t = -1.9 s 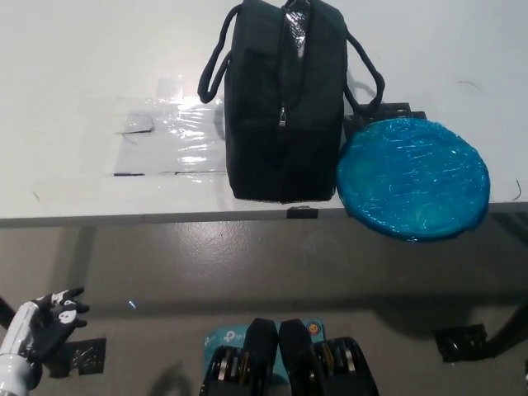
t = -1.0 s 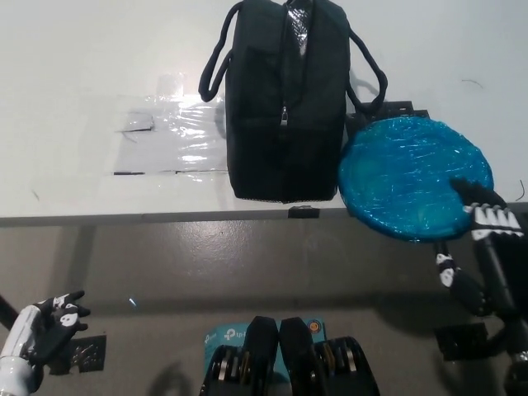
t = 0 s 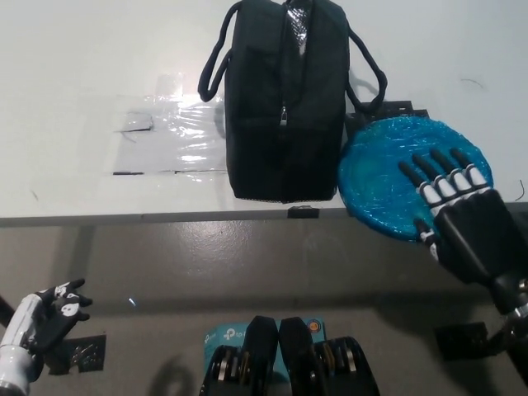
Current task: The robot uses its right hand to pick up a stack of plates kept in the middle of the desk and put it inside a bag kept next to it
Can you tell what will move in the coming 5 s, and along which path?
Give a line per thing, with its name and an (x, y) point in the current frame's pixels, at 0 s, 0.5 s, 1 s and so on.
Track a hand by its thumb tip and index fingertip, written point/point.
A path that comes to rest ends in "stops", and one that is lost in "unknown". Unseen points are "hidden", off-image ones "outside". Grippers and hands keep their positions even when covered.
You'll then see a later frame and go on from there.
blue plastic-wrapped plate stack: (414, 179) (414, 179) (414, 179) (413, 177) (412, 171) (409, 165) (407, 155) (430, 139) (471, 125) (502, 71) hidden
left robot hand: (92, 302)/(84, 281) (88, 299)/(82, 280) (90, 299)/(82, 279) (90, 298)/(82, 277) (88, 297)/(82, 276) (90, 298)/(82, 277) (92, 301)/(85, 279) (93, 304)/(87, 282) (94, 307)/(87, 285) (93, 314)/(87, 293) (88, 319)/(85, 300)
right robot hand: (417, 220)/(399, 164) (387, 247)/(372, 185) (407, 246)/(394, 183) (417, 241)/(407, 183) (416, 229)/(407, 179) (414, 218)/(404, 171) (405, 202)/(402, 166) (424, 180)/(438, 149) (462, 159)/(492, 142) (516, 85)/(526, 84) outside

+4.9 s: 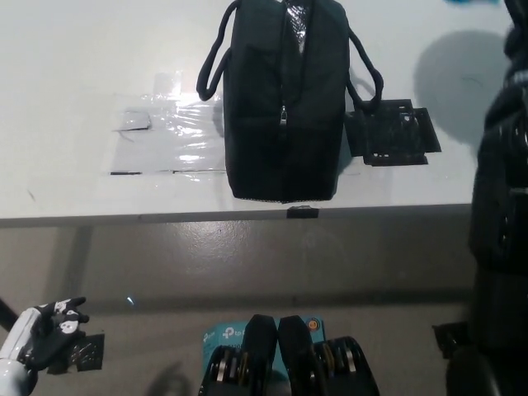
blue plastic-wrapped plate stack: hidden (367, 0) (348, 18) (330, 37) (314, 45) (290, 40) (315, 39) (304, 39) (296, 39) (300, 41) (304, 43)
left robot hand: (88, 318)/(85, 299) (88, 321)/(84, 301) (88, 321)/(85, 301) (89, 320)/(87, 301) (91, 319)/(89, 301) (92, 319)/(91, 302) (92, 321)/(90, 302) (92, 323)/(91, 305) (92, 328)/(91, 310) (94, 335)/(94, 320) (97, 343)/(98, 329)
right robot hand: outside outside outside (334, 28)/(371, 17) (309, 46)/(344, 28) (281, 49)/(314, 19) (299, 34)/(336, 20) (278, 56)/(323, 40) (267, 77)/(319, 40) outside outside

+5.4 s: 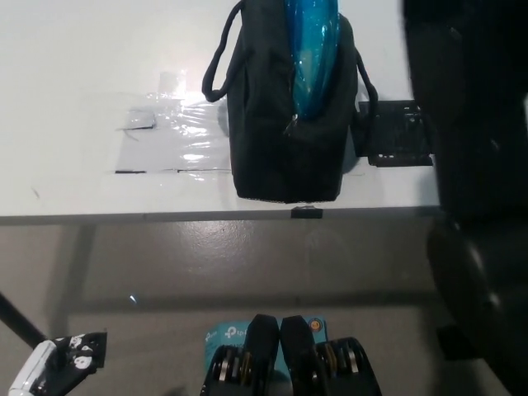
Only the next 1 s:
right robot hand: outside (446, 80)/(491, 5) (470, 306)/(482, 266)

